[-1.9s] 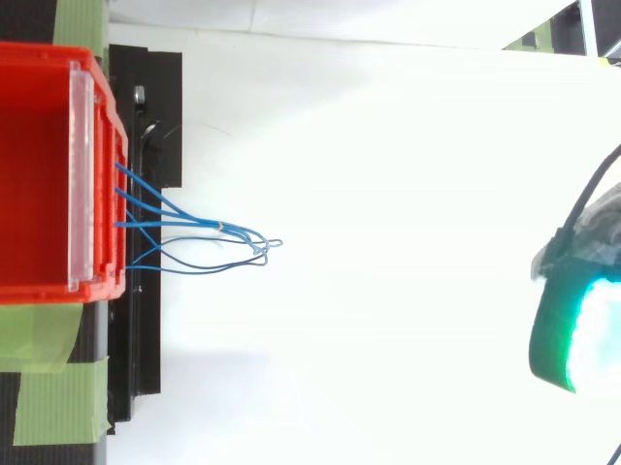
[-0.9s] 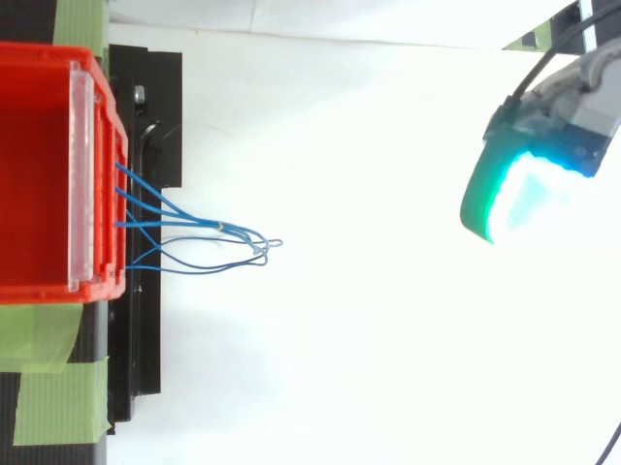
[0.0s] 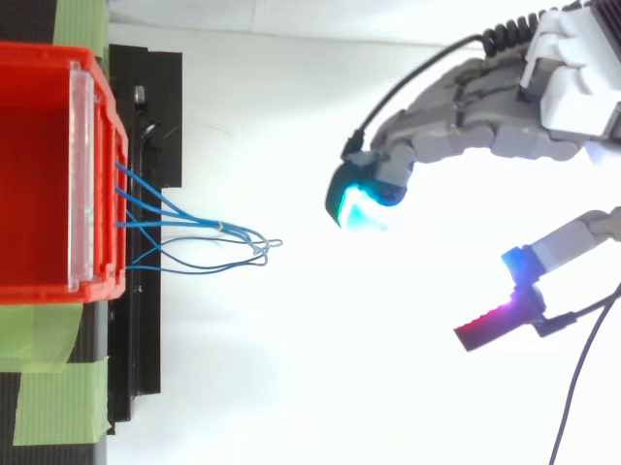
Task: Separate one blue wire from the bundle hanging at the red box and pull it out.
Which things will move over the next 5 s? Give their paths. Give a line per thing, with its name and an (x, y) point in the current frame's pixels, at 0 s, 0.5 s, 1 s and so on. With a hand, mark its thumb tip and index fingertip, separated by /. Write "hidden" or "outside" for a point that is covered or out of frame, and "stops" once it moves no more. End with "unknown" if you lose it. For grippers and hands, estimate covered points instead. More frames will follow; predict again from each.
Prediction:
five-fingered robot hand: (452, 322)/(355, 232) (334, 302)/(248, 206) (299, 271)/(216, 169) (247, 260)/(180, 170) (246, 290)/(173, 195) (244, 312)/(175, 218) (245, 312)/(184, 224) (238, 298)/(183, 214) (231, 284)/(185, 205) (234, 300)/(187, 230) (236, 311)/(189, 250)

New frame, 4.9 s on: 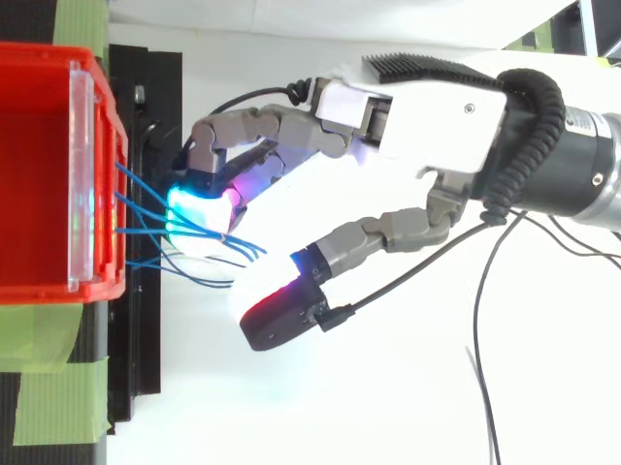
blue wire bundle: (201, 238) (201, 234) (202, 231) (204, 230) (207, 225) (210, 221) (214, 214) (220, 200) (226, 185) (250, 183) (263, 183)
five-fingered robot hand: (237, 313)/(188, 251) (235, 302)/(191, 248) (233, 293)/(195, 246) (232, 288)/(201, 250) (231, 271)/(202, 248) (229, 254)/(203, 246) (227, 236)/(204, 241) (228, 213)/(206, 218) (230, 190)/(208, 195) (245, 180)/(222, 181) (256, 173)/(231, 171)

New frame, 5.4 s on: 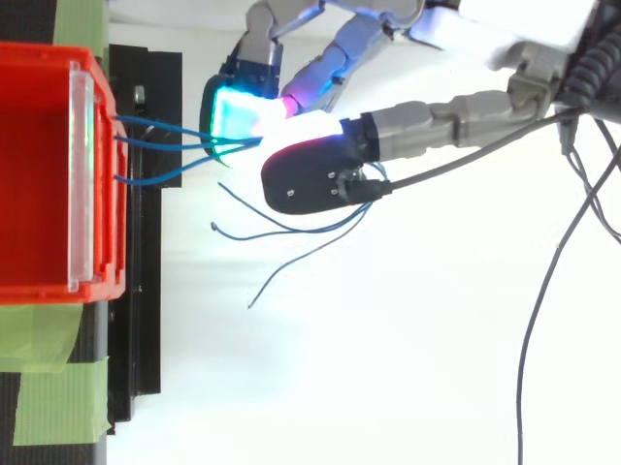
blue wire bundle: (264, 182) (274, 175) (283, 168) (293, 161) (297, 161) (303, 161) (303, 163) (302, 165) (303, 166) (301, 168) (300, 170)
five-fingered robot hand: (262, 167)/(234, 165) (267, 174)/(238, 171) (271, 181)/(242, 177) (276, 189)/(245, 183) (282, 187)/(255, 185) (300, 182)/(263, 176) (312, 200)/(271, 175) (319, 212)/(274, 177) (322, 212)/(275, 178) (321, 208)/(283, 181) (319, 202)/(292, 186)

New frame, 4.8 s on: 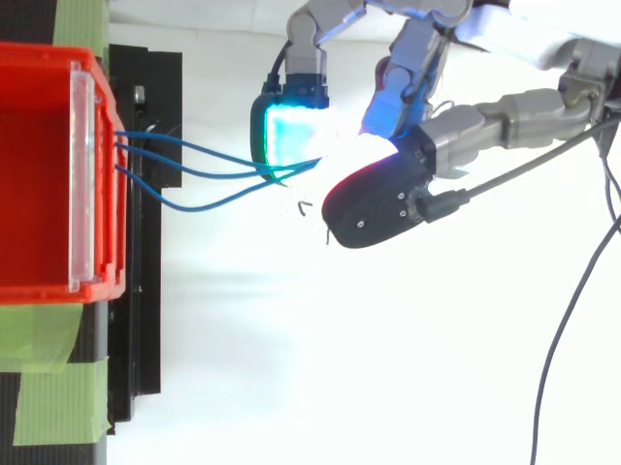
blue wire bundle: (301, 170) (300, 171) (300, 174) (300, 176) (299, 178) (298, 180) stops
five-fingered robot hand: (320, 202)/(290, 184) (318, 202)/(295, 188) (317, 214)/(298, 190) (316, 219)/(295, 192) (320, 228)/(288, 191) (324, 237)/(282, 189) (319, 217)/(290, 193) (314, 212)/(297, 196) (315, 225)/(301, 196) (318, 231)/(297, 196) (321, 237)/(292, 196)

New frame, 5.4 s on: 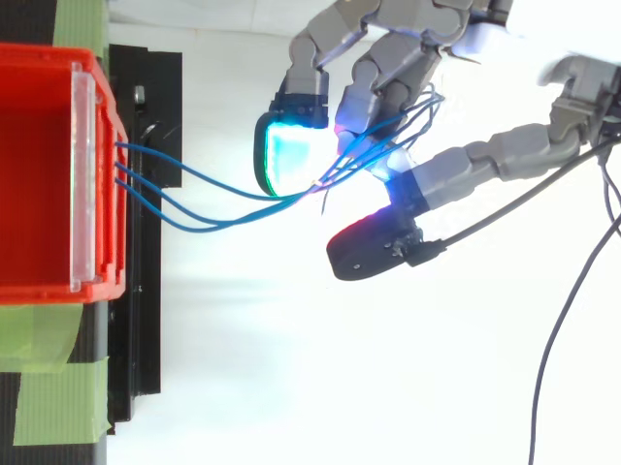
five-fingered robot hand: (324, 241)/(289, 197) (329, 253)/(289, 197) (319, 229)/(292, 198) (315, 229)/(295, 199) (315, 232)/(296, 200) (320, 240)/(293, 199) (320, 237)/(294, 199) (315, 225)/(296, 199) (311, 216)/(299, 200) (310, 224)/(300, 201) (316, 238)/(292, 200)

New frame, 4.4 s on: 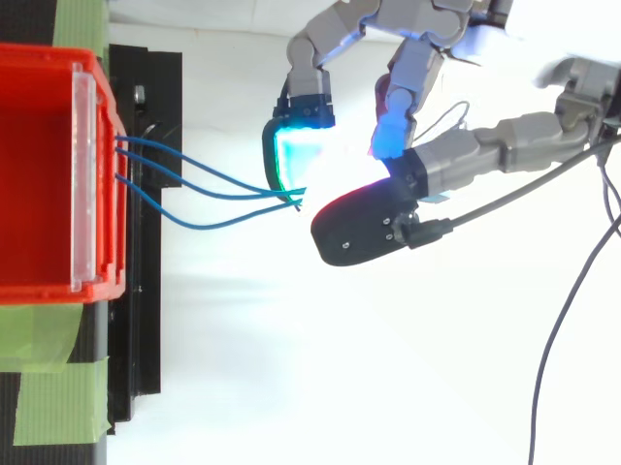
blue wire bundle: (301, 183) (301, 182) (297, 185) (295, 185) (296, 186) (297, 185) (298, 183) (297, 185) (292, 187) (287, 189) (295, 190)
five-fingered robot hand: (310, 221)/(302, 201) (313, 234)/(293, 201) (325, 251)/(288, 200) (322, 241)/(285, 200) (312, 223)/(291, 199) (307, 218)/(296, 198) (305, 218)/(299, 198) (306, 221)/(291, 201) (308, 227)/(286, 201) stops

